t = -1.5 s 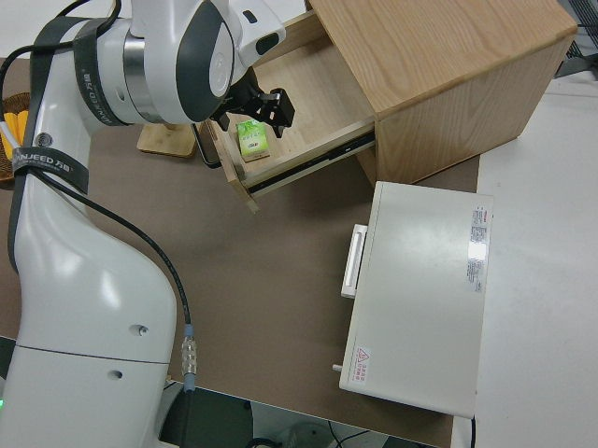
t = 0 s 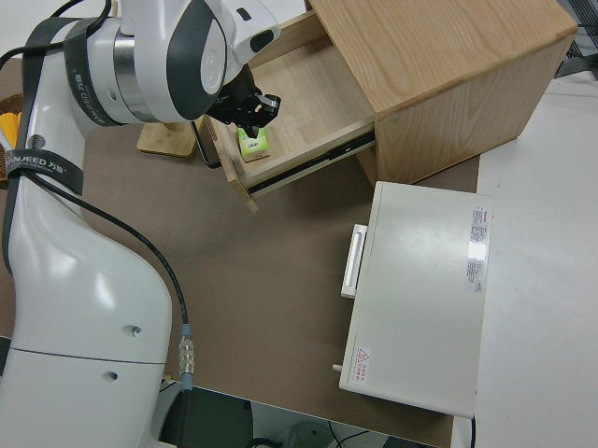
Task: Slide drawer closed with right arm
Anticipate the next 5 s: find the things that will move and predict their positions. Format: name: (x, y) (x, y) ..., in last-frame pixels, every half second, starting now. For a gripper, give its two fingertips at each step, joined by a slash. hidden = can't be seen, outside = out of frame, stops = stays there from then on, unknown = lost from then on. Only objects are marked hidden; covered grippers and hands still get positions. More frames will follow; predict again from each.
wooden drawer with black handle: (282, 108) (282, 108) (282, 108) (282, 108) (282, 108) (282, 108) (282, 108) (282, 108) (291, 104) (308, 97) (325, 89)
small green box: (252, 139) (252, 139) (252, 139) (252, 139) (252, 139) (252, 139) (252, 139) (252, 139) (262, 135) (279, 127) (297, 119)
black robot gripper: (250, 137)/(255, 137) (225, 138)/(230, 138) (201, 138)/(205, 138) (174, 143)/(178, 142) (146, 152)/(150, 149) (141, 158)/(145, 154) (162, 160)/(166, 156) (182, 162)/(187, 159) (202, 158)/(207, 156) (223, 151)/(227, 148) (243, 144)/(248, 140)

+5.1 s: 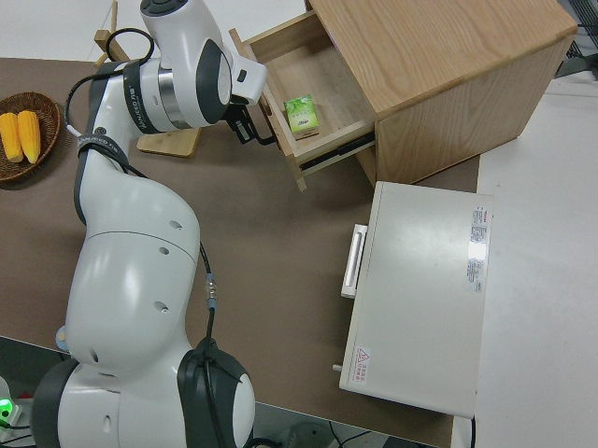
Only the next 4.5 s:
wooden drawer with black handle: (330, 87) (359, 74) (375, 66) (385, 62) (395, 57) stops
small green box: (302, 117) (333, 103) hidden hidden hidden hidden hidden hidden hidden hidden
black robot gripper: (249, 142)/(253, 138) (283, 132)/(288, 128) (301, 128)/(306, 124) (311, 126)/(315, 122) (321, 124)/(325, 120) (290, 121)/(295, 119) (245, 119)/(249, 118) (233, 127)/(237, 127) (224, 135)/(242, 138) (217, 140)/(252, 144)

